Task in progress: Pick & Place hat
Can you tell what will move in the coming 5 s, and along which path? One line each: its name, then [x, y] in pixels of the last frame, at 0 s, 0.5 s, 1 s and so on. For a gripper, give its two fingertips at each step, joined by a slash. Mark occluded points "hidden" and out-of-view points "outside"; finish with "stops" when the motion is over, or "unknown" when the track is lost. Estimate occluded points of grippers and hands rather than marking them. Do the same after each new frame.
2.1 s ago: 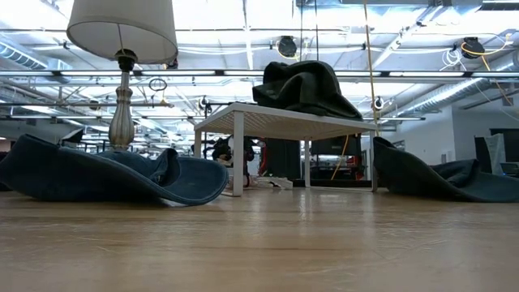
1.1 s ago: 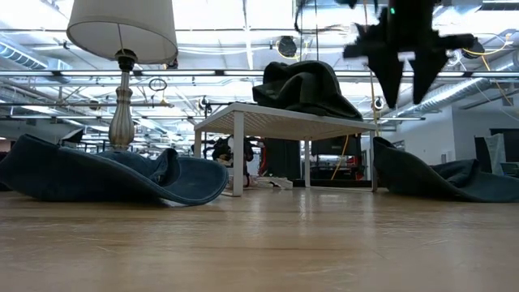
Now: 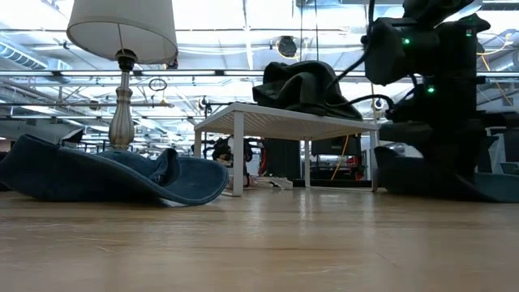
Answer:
dark gray baseball cap: [448, 177] [454, 158] [399, 42] hidden hidden hidden hidden hidden hidden hidden hidden
robot's right gripper: [451, 188]/[463, 185] outside outside outside outside outside outside outside outside outside outside

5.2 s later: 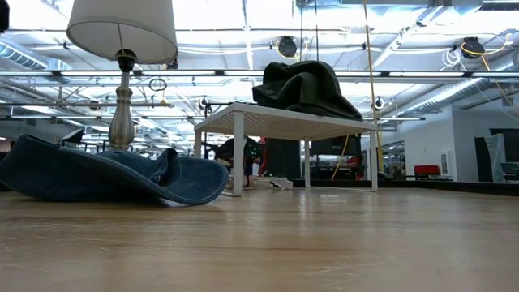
dark gray baseball cap: hidden hidden hidden hidden hidden [285, 3] [224, 10] [238, 35] [242, 70] [246, 84] [246, 90]
robot's right gripper: outside outside outside outside outside outside outside outside [249, 25]/[249, 25] [268, 48]/[268, 48] [278, 79]/[278, 79]

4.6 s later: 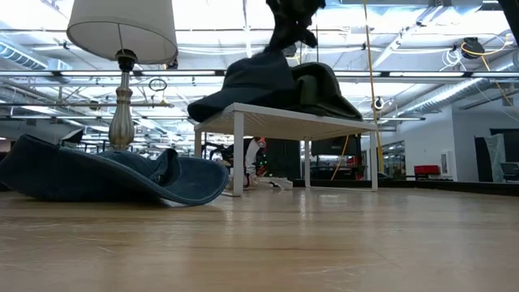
robot's left gripper: outside outside outside outside outside outside [70, 6]/outside [65, 72]/[25, 61] [116, 139]/[90, 145] [129, 169]/[109, 182] [128, 173]/[109, 183]
robot's right gripper: [271, 56]/[271, 56] [280, 81]/[280, 81] [275, 78]/[279, 79] [276, 59]/[284, 61] [268, 23]/[277, 33] outside outside outside stops

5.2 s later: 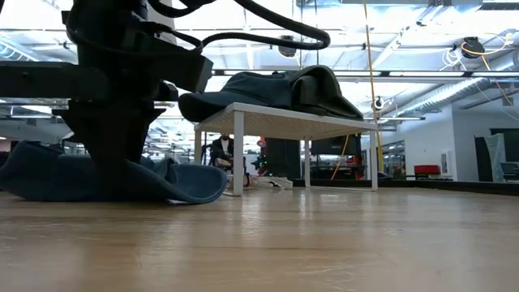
blue denim baseball cap: [109, 176] [84, 171] [86, 102] [126, 31] hidden hidden hidden hidden hidden hidden hidden
robot's left gripper: [122, 175]/[112, 180] [89, 165]/[88, 165] outside outside outside outside outside outside outside outside outside

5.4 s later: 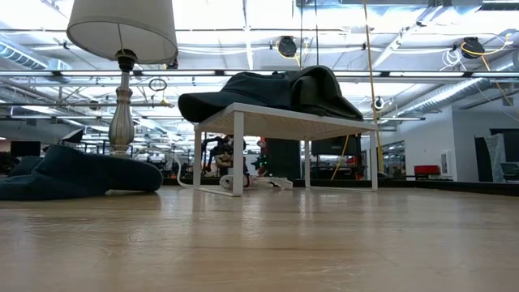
blue denim baseball cap: hidden hidden hidden [285, 0] [237, 1] [226, 6] [227, 13] [228, 23] [224, 25] [215, 16] [209, 14]

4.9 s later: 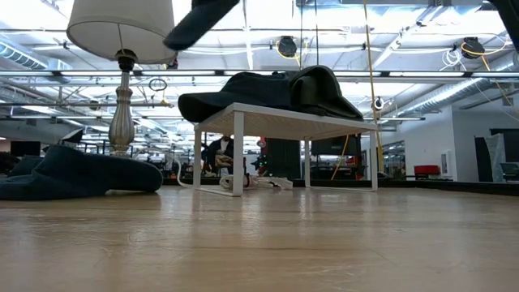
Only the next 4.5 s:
blue denim baseball cap: [208, 8] [215, 36] [226, 46] [230, 34] [235, 37] [234, 49] [231, 62] [231, 71] [235, 78] [237, 79]
robot's right gripper: outside outside outside outside outside outside [236, 21]/[235, 21] [253, 33]/[252, 34] [259, 64]/[257, 64] [280, 59]/[274, 62]

